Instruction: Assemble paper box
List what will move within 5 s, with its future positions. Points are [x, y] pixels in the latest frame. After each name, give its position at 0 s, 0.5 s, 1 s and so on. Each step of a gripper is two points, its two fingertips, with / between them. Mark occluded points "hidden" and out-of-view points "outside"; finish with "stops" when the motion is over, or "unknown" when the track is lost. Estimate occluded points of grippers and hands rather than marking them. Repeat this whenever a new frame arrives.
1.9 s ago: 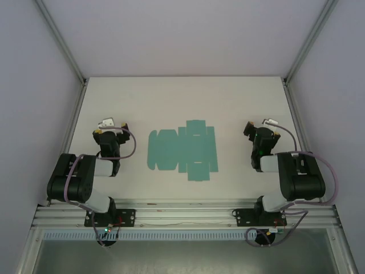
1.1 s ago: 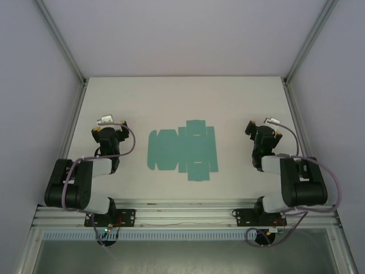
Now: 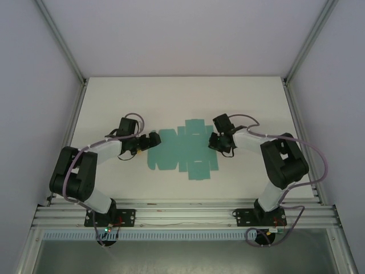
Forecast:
teal paper box blank: [184, 150] [185, 147] [191, 143] [194, 140] [195, 140] [200, 121] [203, 109] [201, 112] [201, 120] [194, 139] [189, 155]
robot's left gripper: [145, 146]/[160, 141] [151, 144]/[163, 138] [158, 132]/[166, 126] [173, 131]/[181, 129] [171, 135]/[172, 135] [172, 113]/[172, 113] [170, 116]/[170, 116] [167, 115]/[167, 115] [153, 116]/[167, 118] [139, 127]/[157, 125] [155, 113]/[171, 111]
robot's right gripper: [208, 146]/[210, 146] [208, 145]/[210, 145] [213, 141]/[216, 141] [209, 139]/[211, 139] [209, 140]/[213, 140] [227, 119]/[244, 118] [227, 119]/[233, 115] [230, 118]/[232, 117] [229, 123]/[229, 122] [214, 133]/[214, 133] [196, 131]/[196, 131]

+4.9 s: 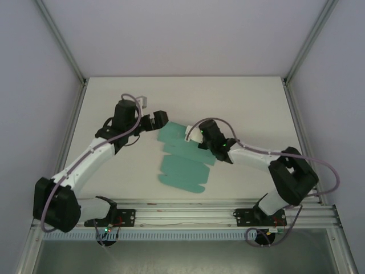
teal paper box blank: [189, 155] [189, 154] [189, 153] [188, 152] [186, 145] [185, 146] [185, 145] [185, 144] [186, 144] [186, 143] [186, 147]
robot's left gripper: [151, 119]/[167, 116] [171, 114]/[182, 111] [178, 126]/[186, 124] [187, 123]/[190, 121] [172, 123]/[183, 119] [138, 137]/[153, 131] [151, 135]/[162, 134] [166, 136]/[173, 138] [174, 135]/[176, 136] [175, 136]/[176, 136] [173, 138]/[173, 137]
robot's right gripper: [198, 131]/[198, 131] [194, 130]/[194, 130] [194, 129]/[194, 128] [198, 128]/[198, 128] [197, 125]/[197, 125] [202, 125]/[202, 124] [202, 125]/[202, 124] [202, 125]/[202, 125] [201, 125]/[201, 125] [202, 125]/[202, 125] [191, 134]/[191, 134]

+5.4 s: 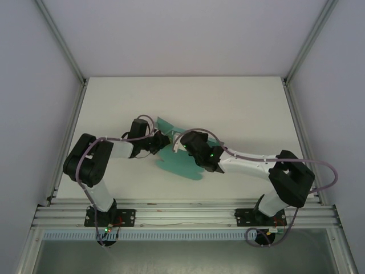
robot's left gripper: [173, 142]/[173, 142] [150, 138]/[165, 133] [152, 118]/[165, 125] [159, 126]/[165, 132] [163, 131]/[165, 132] [167, 131]/[167, 131] [169, 128]/[169, 128] [172, 128]/[172, 128] [143, 123]/[161, 118] [140, 124]/[155, 119] [165, 131]/[174, 132]
robot's right gripper: [190, 135]/[190, 135] [193, 130]/[193, 130] [191, 131]/[191, 131] [190, 132]/[190, 132] [191, 130]/[191, 130] [191, 129]/[191, 129] [192, 127]/[192, 127] [193, 126]/[193, 126] [194, 128]/[194, 128] [191, 124]/[191, 124] [192, 123]/[192, 123]

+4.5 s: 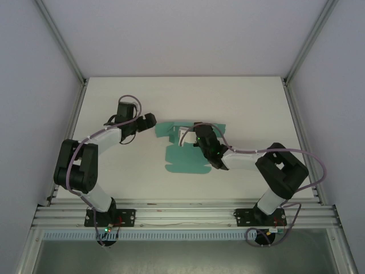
teal paper box blank: [190, 145] [191, 147] [192, 148] [193, 150] [195, 151] [195, 152] [193, 154] [192, 155] [191, 152] [191, 148] [192, 146]
robot's left gripper: [140, 124]/[155, 119] [165, 131]/[174, 132] [170, 136]/[179, 140] [171, 139]/[181, 145] [176, 137]/[185, 143] [179, 134]/[188, 141] [181, 135]/[189, 143] [182, 134]/[189, 140] [157, 129]/[172, 136] [130, 127]/[148, 124] [155, 134]/[167, 137]
robot's right gripper: [191, 124]/[191, 124] [192, 123]/[192, 123] [192, 124]/[192, 124] [192, 132]/[192, 132] [194, 133]/[194, 133] [196, 131]/[196, 131] [195, 133]/[195, 133] [196, 133]/[196, 133] [193, 129]/[193, 129] [188, 126]/[188, 126] [187, 124]/[187, 123]

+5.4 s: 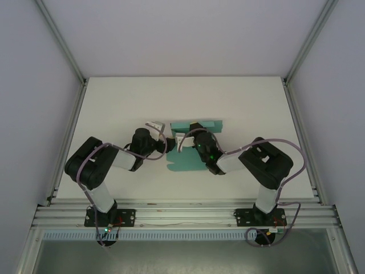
teal paper box blank: [193, 144] [192, 144] [191, 143] [191, 143] [190, 142] [189, 140] [186, 135] [184, 137] stops
robot's left gripper: [164, 132]/[177, 138] [171, 132]/[181, 139] [174, 132]/[182, 136] [178, 128]/[181, 129] [179, 126]/[181, 126] [178, 127]/[179, 128] [177, 125]/[178, 125] [176, 131]/[177, 131] [176, 132]/[178, 132] [177, 130]/[178, 130] [177, 129]/[178, 129]
robot's right gripper: [188, 124]/[188, 124] [188, 125]/[188, 125] [189, 127]/[189, 127] [191, 125]/[191, 124] [191, 124]/[191, 123] [198, 126]/[210, 108] [202, 127]/[214, 117] [197, 128]/[198, 127] [197, 130]/[197, 130] stops

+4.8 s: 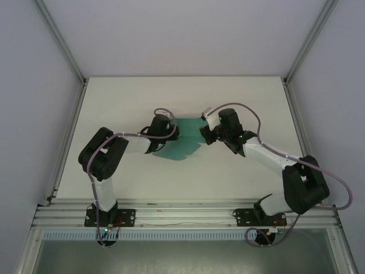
robot's left gripper: [178, 129]/[179, 129] [176, 127]/[178, 127] [175, 129]/[176, 129] [163, 128]/[172, 128] [166, 129]/[174, 129] [176, 126]/[176, 126] [175, 126]/[176, 126] [166, 124]/[167, 124] [163, 122]/[164, 122] stops
robot's right gripper: [197, 129]/[198, 129] [197, 129]/[197, 129] [197, 130]/[197, 129] [194, 132]/[195, 131] [195, 133]/[195, 132] [196, 132]/[196, 131] [198, 131]/[198, 130] [194, 133]/[209, 119] [202, 108]/[222, 97] [190, 122]/[206, 109] [181, 122]/[199, 111]

